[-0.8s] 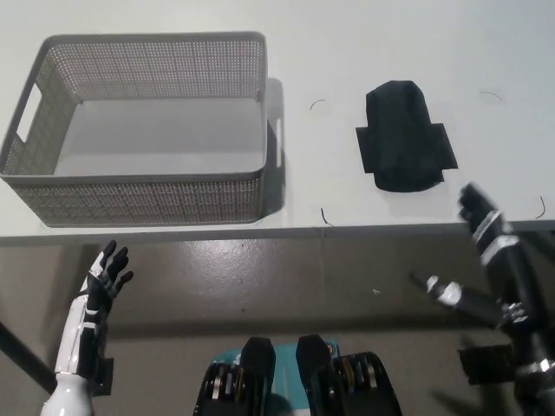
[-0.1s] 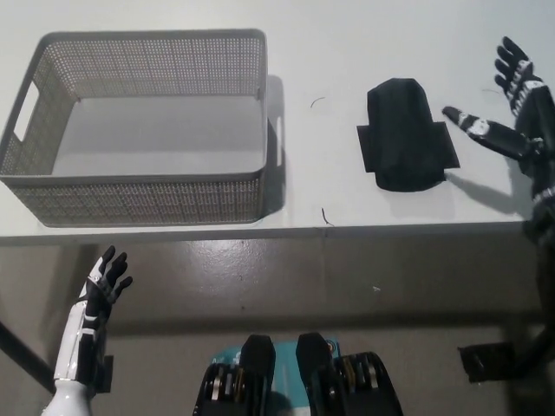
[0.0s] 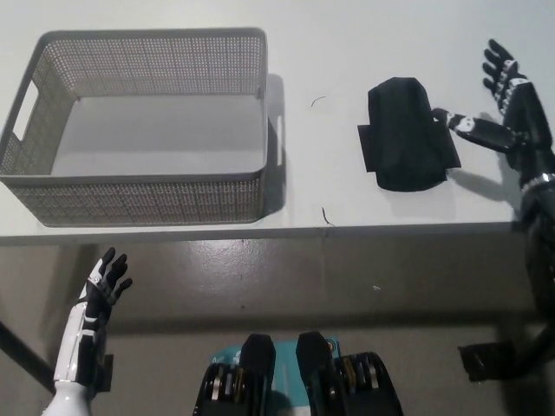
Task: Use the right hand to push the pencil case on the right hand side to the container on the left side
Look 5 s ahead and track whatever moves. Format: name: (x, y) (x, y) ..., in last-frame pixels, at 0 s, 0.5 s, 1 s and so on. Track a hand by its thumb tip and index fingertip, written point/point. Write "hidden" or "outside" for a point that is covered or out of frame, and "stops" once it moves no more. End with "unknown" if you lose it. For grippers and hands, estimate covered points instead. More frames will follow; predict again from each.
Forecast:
black pencil case: (405, 136) (405, 136) (398, 137) (365, 141) (313, 149) (281, 153) (295, 148) (317, 142) (323, 143) (323, 143) (316, 145)
left robot hand: (88, 280)/(113, 249) (88, 283)/(113, 251) (88, 283)/(112, 251) (87, 277)/(111, 245) (85, 271)/(109, 240) (83, 268)/(107, 237) (82, 267)/(106, 236) (82, 267)/(106, 235) (82, 264)/(108, 232) (83, 263)/(108, 231) (81, 230)/(107, 198)
right robot hand: (434, 113)/(491, 41) (420, 105)/(463, 52) (390, 119)/(433, 77) (346, 132)/(392, 94) (291, 137)/(335, 101) (258, 137)/(298, 105) (272, 106)/(313, 79) (290, 75)/(337, 39) (323, 71)/(375, 22) (415, 159)/(481, 96) (447, 280)/(515, 187)

